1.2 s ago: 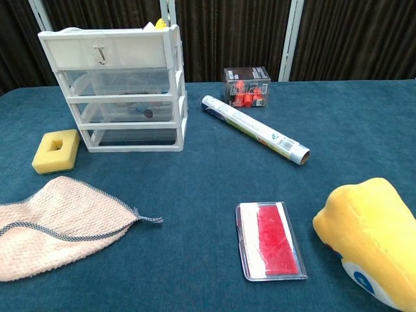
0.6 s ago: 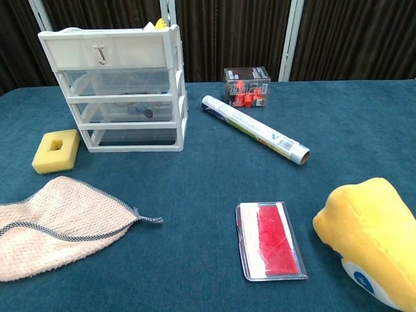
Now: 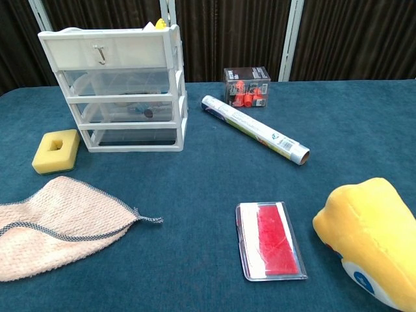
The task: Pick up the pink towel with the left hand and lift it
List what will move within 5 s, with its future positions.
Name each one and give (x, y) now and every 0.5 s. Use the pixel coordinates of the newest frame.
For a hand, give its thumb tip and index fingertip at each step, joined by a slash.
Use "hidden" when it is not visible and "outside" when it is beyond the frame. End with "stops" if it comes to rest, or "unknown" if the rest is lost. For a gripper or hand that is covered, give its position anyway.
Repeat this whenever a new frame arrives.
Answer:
pink towel: (57, 229) (57, 229) (57, 229) (58, 226) (60, 224) (63, 223) (54, 208) (47, 151) (14, 94) (10, 99) (21, 105)
left robot hand: outside (0, 270)/(31, 179) (14, 287)/(55, 198) (33, 269)/(66, 187) (47, 251)/(68, 189) (59, 239)/(68, 205) (58, 196)/(58, 185) (39, 141)/(36, 130) outside outside outside

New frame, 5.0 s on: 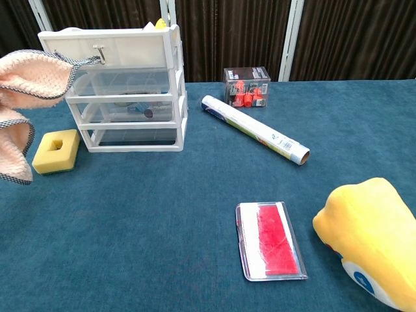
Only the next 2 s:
pink towel: (21, 105) (25, 102) (23, 107) (23, 112) (42, 150)
left robot hand: outside (1, 96)/(0, 87) (2, 101)/(0, 92) (1, 108)/(0, 99) (28, 144)/(28, 110)

